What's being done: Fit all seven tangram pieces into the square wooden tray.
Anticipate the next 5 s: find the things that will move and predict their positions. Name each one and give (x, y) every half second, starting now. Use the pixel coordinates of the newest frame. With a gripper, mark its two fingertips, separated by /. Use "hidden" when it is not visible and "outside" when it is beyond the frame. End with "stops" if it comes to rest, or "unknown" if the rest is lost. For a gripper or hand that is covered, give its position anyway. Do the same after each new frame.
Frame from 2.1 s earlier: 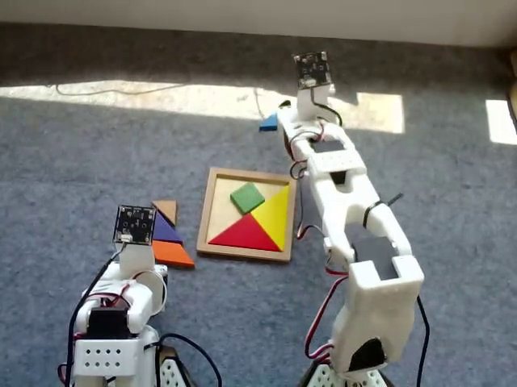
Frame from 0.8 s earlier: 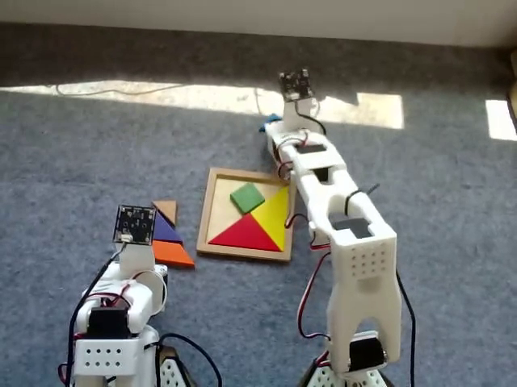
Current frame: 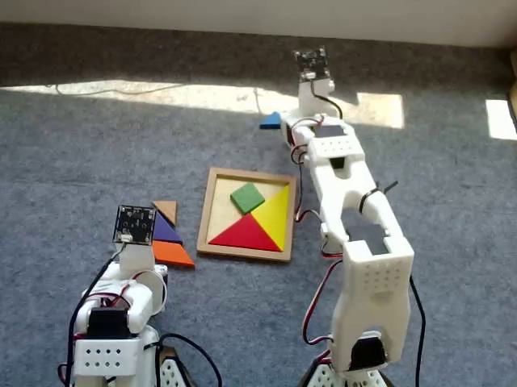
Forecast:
blue triangle: (272, 122) (271, 119) (270, 117) (269, 116) (271, 120) (277, 127) (278, 130) (279, 132) hidden hidden (294, 163)
right gripper: (290, 118)/(310, 115) (284, 115)/(305, 112) (281, 111)/(302, 109) (278, 111)/(299, 108) (280, 114)/(299, 112) (287, 119)/(305, 117) (291, 119)/(310, 117) (292, 110)/(315, 109) (281, 111)/(303, 109) (281, 123)/(301, 120) (299, 154)/(317, 151)

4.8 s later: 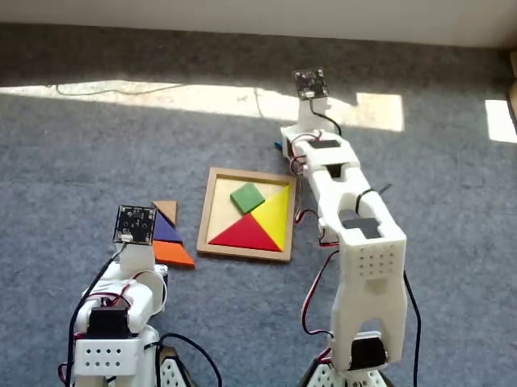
blue triangle: (288, 146) (304, 188) (304, 188) (304, 188) hidden hidden hidden (306, 186) (309, 185) (310, 185) hidden
right gripper: (292, 140)/(309, 137) (311, 175)/(329, 173) (314, 172)/(334, 171) (308, 179)/(329, 176) (296, 192)/(318, 187) (298, 195)/(319, 190) (298, 194)/(319, 188) (298, 186)/(319, 181) (300, 186)/(320, 180) (301, 185)/(321, 179) (307, 184)/(326, 178)

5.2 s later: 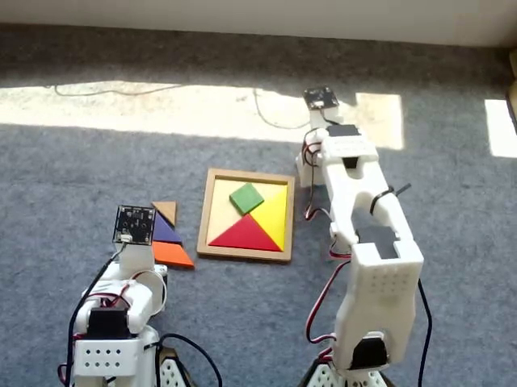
blue triangle: hidden hidden hidden (315, 179) (316, 180) (318, 182) (320, 191) (322, 213) (322, 230) stops
right gripper: (311, 184)/(330, 177) (309, 184)/(327, 175) (306, 181)/(324, 171) (304, 178)/(322, 167) (307, 179)/(323, 166) (310, 177)/(326, 165) (313, 184)/(330, 172) (316, 202)/(333, 191) (317, 216)/(335, 205) (322, 223)/(339, 215) (321, 227)/(343, 225)

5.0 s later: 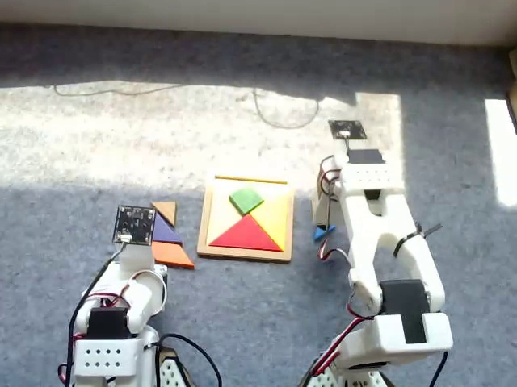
blue triangle: (322, 231) (322, 231) (322, 231) (322, 231) (321, 226) hidden hidden hidden (224, 213) (224, 213) hidden
right gripper: (321, 227)/(343, 225) (316, 228)/(339, 225) (311, 229)/(335, 225) (310, 229)/(331, 225) (312, 225)/(328, 223) (264, 225)/(279, 218) (224, 220)/(238, 212) (215, 219)/(230, 209) (224, 213)/(241, 203) (244, 207)/(260, 198) (230, 226)/(244, 216)

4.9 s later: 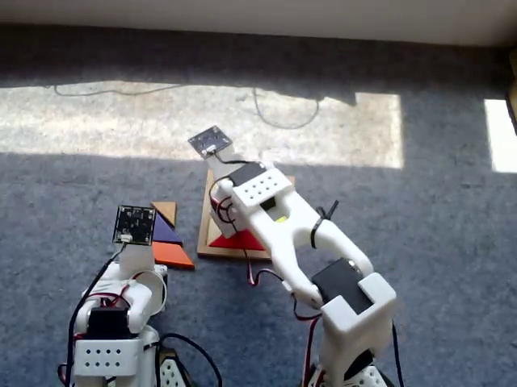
blue triangle: hidden (223, 213) (223, 213) (220, 217) (215, 224) (211, 229) (214, 234) (218, 239) stops
green square: hidden hidden (240, 197) (236, 199) (230, 203) (226, 206) (227, 210) (228, 216) (232, 221) stops
square wooden tray: (247, 214) (247, 214) (247, 214) (247, 215) (246, 215) (246, 215) (248, 219) (250, 224) stops
large red triangle: (246, 236) (246, 236) (246, 236) (244, 236) (242, 237) (241, 237) (245, 241) (250, 245) stops
right gripper: (229, 227)/(242, 217) (237, 222)/(250, 212) (251, 210)/(263, 203) (250, 208)/(261, 202) (239, 212)/(248, 206) (233, 220)/(241, 214) (231, 213)/(239, 207) (226, 201)/(234, 195) (228, 209)/(236, 203) (232, 216)/(240, 210) (253, 216)/(261, 210)

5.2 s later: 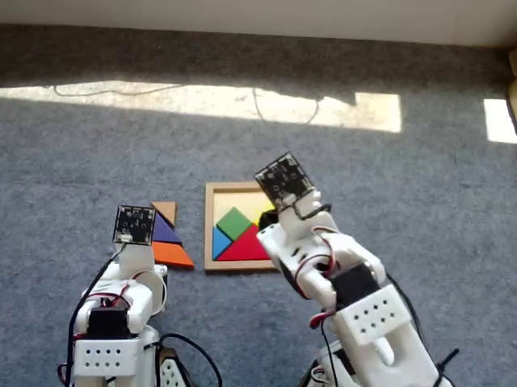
orange parallelogram: (167, 253) (167, 253) (167, 253) (167, 253) (167, 253) (167, 253) (168, 253) (169, 248) (169, 239) (168, 235) (169, 235)
left gripper: (145, 284)/(153, 285) (145, 284)/(153, 285) (145, 284)/(153, 285) (142, 273)/(162, 277) (138, 262)/(170, 270) (135, 252)/(178, 263) (137, 255)/(185, 263) (139, 250)/(189, 257) (138, 235)/(187, 241) (139, 232)/(185, 229) (149, 248)/(192, 232)
right gripper: (266, 216)/(275, 210) (328, 232)/(338, 230) (335, 241)/(344, 241) (335, 243)/(344, 243) (335, 246)/(344, 246) stops

